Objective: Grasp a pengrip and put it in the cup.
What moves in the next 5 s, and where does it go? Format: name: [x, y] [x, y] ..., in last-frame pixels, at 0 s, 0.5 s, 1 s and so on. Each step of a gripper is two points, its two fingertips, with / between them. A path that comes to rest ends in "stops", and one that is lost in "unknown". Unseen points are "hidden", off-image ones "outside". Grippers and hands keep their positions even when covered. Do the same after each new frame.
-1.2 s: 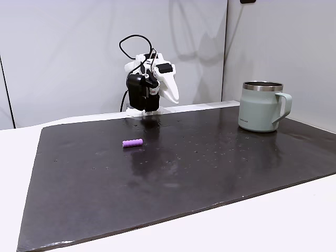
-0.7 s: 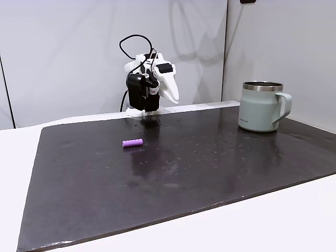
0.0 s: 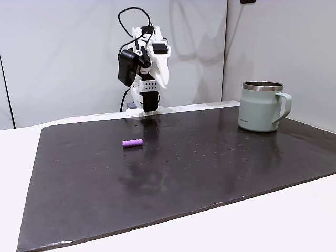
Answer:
purple pen grip: [132, 143] [132, 143] [132, 143] [132, 143] [132, 143] [132, 143] [134, 143] [146, 101] [169, 56] [224, 46] [255, 60]
white robot gripper: [166, 86]/[165, 88] [150, 80]/[148, 83] [140, 102]/[138, 99] [130, 123]/[128, 115] [127, 144]/[125, 132] [129, 153]/[127, 139] [131, 148]/[130, 141] [143, 103]/[142, 100] [167, 56]/[165, 55] [225, 46]/[220, 47] [259, 60]/[253, 62]

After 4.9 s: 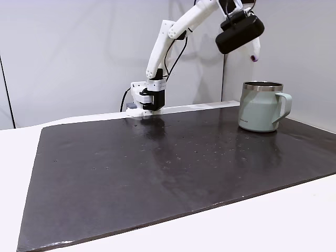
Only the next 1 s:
purple pen grip: [254, 58] [260, 67] hidden
white robot gripper: [257, 59]/[251, 60] [265, 66]/[258, 69] [282, 57]/[258, 70]

